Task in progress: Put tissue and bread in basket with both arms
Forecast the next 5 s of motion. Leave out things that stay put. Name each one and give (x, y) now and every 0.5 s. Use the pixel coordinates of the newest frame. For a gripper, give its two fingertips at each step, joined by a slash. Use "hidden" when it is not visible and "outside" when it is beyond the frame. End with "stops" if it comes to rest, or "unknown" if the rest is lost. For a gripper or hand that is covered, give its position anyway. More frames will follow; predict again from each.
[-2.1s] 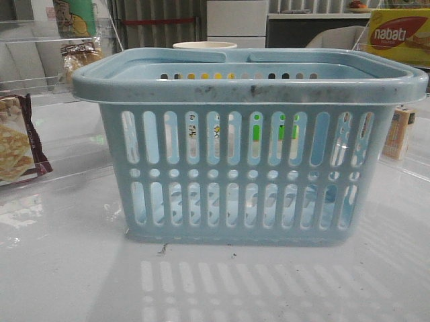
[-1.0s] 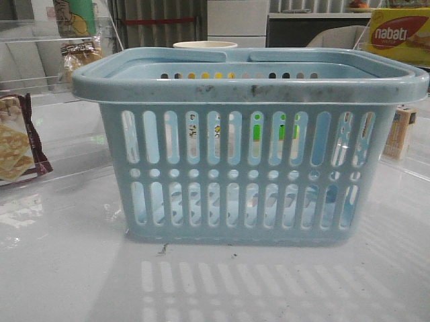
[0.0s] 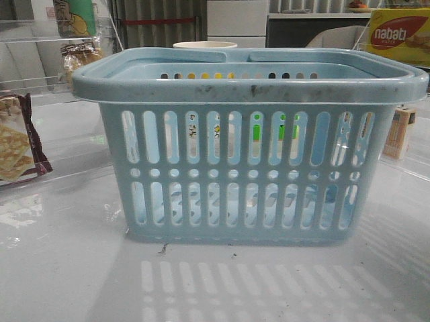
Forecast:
small black tissue pack: hidden hidden hidden hidden hidden hidden hidden hidden hidden (271, 102) (266, 146)
right gripper: outside outside outside outside (407, 72)/(418, 70) outside outside outside outside (274, 14)/(316, 13) outside

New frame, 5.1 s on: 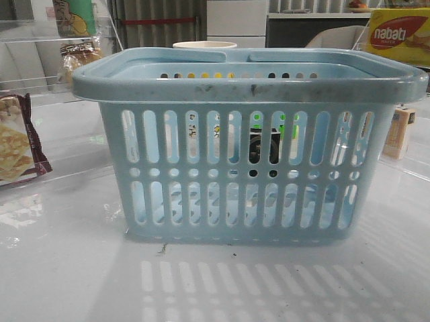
bread in clear wrapper: (82, 63) (82, 63) (82, 63) (82, 63) (82, 63) (82, 63) hidden (214, 83) (198, 180) (221, 184) (221, 184)
left gripper: outside outside outside (15, 35)/(74, 40) (46, 55)/(84, 55) (67, 69)/(91, 65) outside (176, 31)/(209, 36) outside outside outside

